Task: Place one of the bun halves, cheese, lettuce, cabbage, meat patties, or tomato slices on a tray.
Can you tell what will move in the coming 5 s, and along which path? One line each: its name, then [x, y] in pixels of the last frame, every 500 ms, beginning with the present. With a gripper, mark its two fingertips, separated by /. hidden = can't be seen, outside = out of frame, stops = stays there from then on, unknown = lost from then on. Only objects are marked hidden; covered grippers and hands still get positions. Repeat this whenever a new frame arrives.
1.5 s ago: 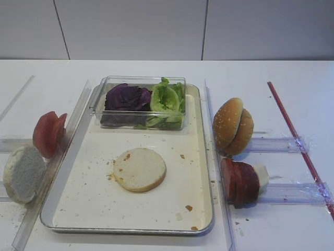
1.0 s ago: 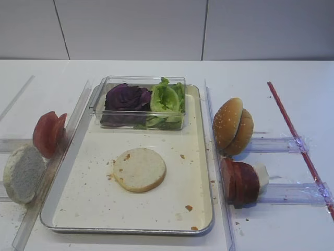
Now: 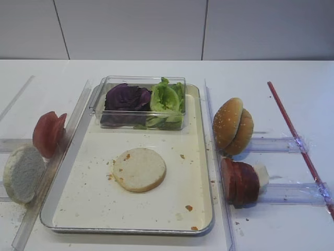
robot's right gripper: outside [302, 53]/outside [223, 34]/[257, 38] [158, 66]/[186, 66] [155, 87]/[180, 86] [150, 84]/[175, 84] [148, 82]/[172, 81] [151, 96]/[173, 95] [158, 98]/[176, 96] [162, 98]/[172, 97] [165, 92]/[167, 91]

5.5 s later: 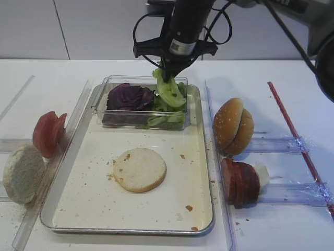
green lettuce leaf: [169, 89] [167, 69] [157, 77] [142, 114] [133, 148] [134, 162] [138, 165] [141, 163] [145, 160] stops
robot's right gripper: [165, 81]/[168, 81] [164, 59]/[166, 59] [153, 63]/[156, 63] [134, 108]/[137, 107] [119, 143]/[122, 143] [127, 152]/[130, 151] [129, 156]/[132, 155] [119, 158]/[142, 152] [123, 150]/[148, 142] [129, 148]/[155, 139] [128, 127]/[155, 119]

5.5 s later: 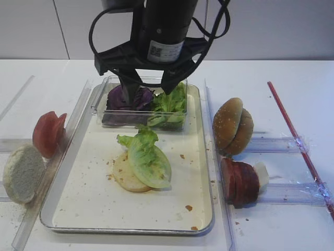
robot's right gripper: [130, 101]/[159, 94] [182, 63]/[210, 61] [266, 59]/[297, 59] [319, 65]/outside outside outside outside stops

